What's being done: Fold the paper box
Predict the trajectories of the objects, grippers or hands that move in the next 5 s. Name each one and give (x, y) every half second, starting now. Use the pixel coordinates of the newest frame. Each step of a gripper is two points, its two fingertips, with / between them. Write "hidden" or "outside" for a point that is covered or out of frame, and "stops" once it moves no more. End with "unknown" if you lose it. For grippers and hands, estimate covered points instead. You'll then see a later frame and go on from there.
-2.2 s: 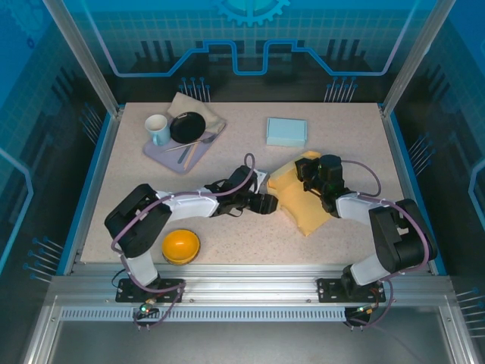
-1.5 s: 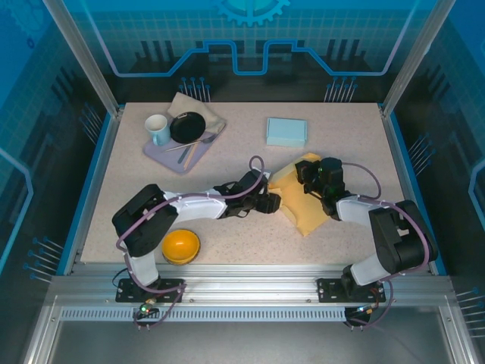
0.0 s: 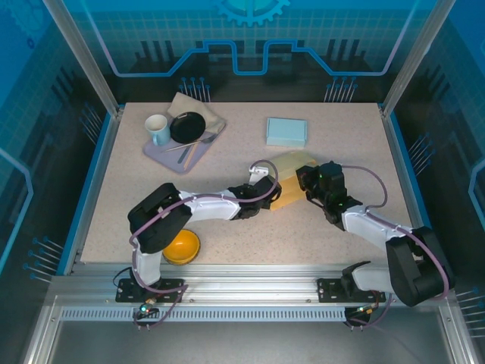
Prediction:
yellow paper box: (293, 180) (286, 182) (287, 186) (288, 184) (288, 182) (292, 182) (304, 190) (310, 199) (310, 205) (301, 199) (298, 194)
robot's left gripper: (252, 189)/(264, 191) (247, 188)/(259, 191) (229, 175)/(241, 177) (244, 180)/(258, 184) (247, 181)/(261, 185) (241, 180)/(256, 184) (237, 171)/(252, 173) (249, 178)/(263, 182) (257, 190)/(271, 195) (257, 190)/(270, 195) (254, 192)/(266, 197)
robot's right gripper: (298, 171)/(298, 171) (294, 167)/(294, 167) (292, 157)/(292, 157) (291, 155)/(291, 155) (287, 149)/(287, 149) (289, 151)/(289, 151) (312, 157)/(312, 157) (311, 169)/(311, 169) (308, 166)/(308, 166) (300, 163)/(300, 163) (300, 161)/(300, 161)

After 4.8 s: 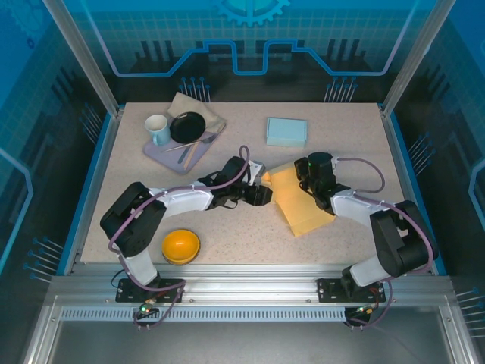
yellow paper box: (299, 196) (296, 191) (284, 185) (282, 185) (283, 185) (283, 186) (283, 186) (282, 186) (279, 187) (273, 189) (264, 186)
robot's left gripper: (258, 191)/(270, 195) (245, 185)/(258, 191) (227, 183)/(241, 187) (229, 183)/(243, 187) (240, 185)/(253, 189) (243, 183)/(255, 187) (250, 184)/(262, 188) (248, 176)/(260, 179) (244, 175)/(251, 176) (244, 175)/(246, 175) (236, 172)/(237, 172)
robot's right gripper: (299, 162)/(299, 162) (296, 161)/(296, 161) (285, 155)/(285, 155) (284, 157)/(284, 157) (283, 157)/(283, 157) (282, 157)/(282, 157) (281, 157)/(281, 157) (281, 157)/(281, 157) (281, 158)/(281, 158) (281, 163)/(281, 163) (288, 156)/(291, 163)

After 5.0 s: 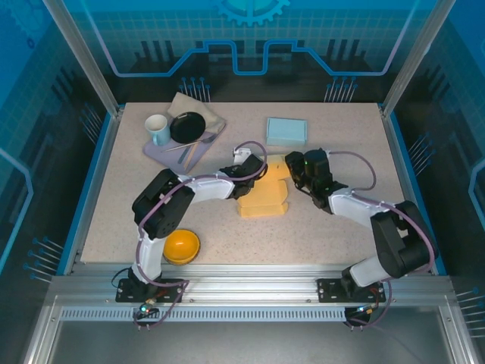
yellow paper box: (264, 186) (263, 194) (264, 202) (264, 202) (264, 202) (268, 199) (268, 197) (266, 194) stops
robot's left gripper: (236, 172)/(237, 172) (242, 174)/(243, 175) (248, 178)/(249, 179) (248, 178)/(249, 178) (250, 176)/(251, 177) (247, 179)/(252, 181) (249, 178)/(250, 178) (247, 177)/(249, 177) stops
robot's right gripper: (288, 156)/(291, 163) (281, 140)/(291, 143) (267, 168)/(277, 164) (266, 171)/(275, 167) (266, 176)/(275, 171) (271, 174)/(280, 170) (272, 172)/(281, 168) (284, 160)/(296, 160) (280, 172)/(295, 174) (279, 170)/(295, 174) (276, 171)/(285, 175)

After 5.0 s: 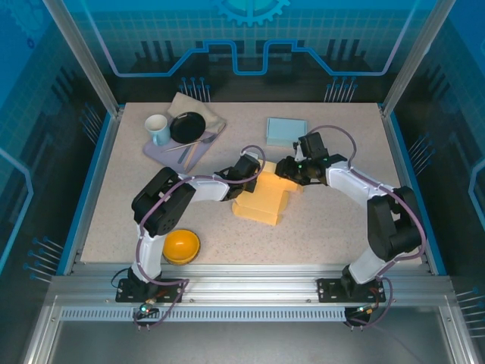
robot's right gripper: (277, 172)/(285, 175) (280, 172)/(288, 176) (292, 185)/(295, 186) (305, 184)/(307, 184) (296, 180)/(298, 181) (281, 182)/(282, 183) (281, 181)/(284, 182) (282, 142)/(291, 137) (306, 156)/(310, 147) (305, 170)/(309, 158) (295, 176)/(298, 164)

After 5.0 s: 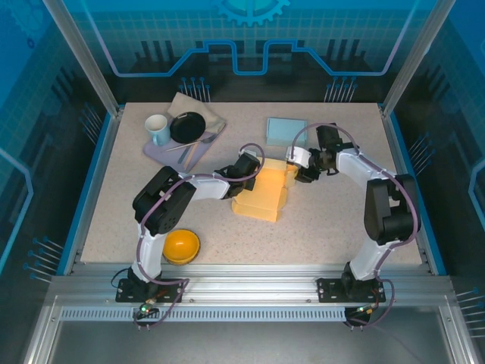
robot's left gripper: (243, 174)/(244, 174) (243, 174)/(244, 174) (243, 173)/(244, 174) (244, 170)/(245, 171) (245, 174)/(246, 175) (247, 179)/(248, 179) (247, 180)/(248, 180) (248, 180)/(249, 180) (250, 182)/(251, 182) stops
robot's right gripper: (296, 175)/(298, 164) (290, 174)/(294, 163) (283, 174)/(288, 163) (282, 169)/(290, 160) (282, 167)/(292, 159) (283, 168)/(295, 161) (303, 163)/(317, 159) (292, 182)/(304, 176) (286, 178)/(296, 172) (287, 174)/(295, 170) (289, 169)/(291, 168)

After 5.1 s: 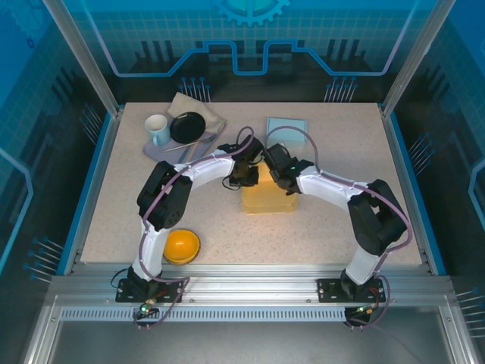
robot's right gripper: (289, 169)/(291, 168) (283, 176)/(291, 175) (279, 181)/(288, 180) (283, 176)/(288, 175) (295, 171)/(299, 171) (296, 171)/(297, 171) (290, 178)/(298, 179) (287, 171)/(300, 171) (294, 164)/(300, 164) (287, 173)/(289, 173) (284, 174)/(290, 173)

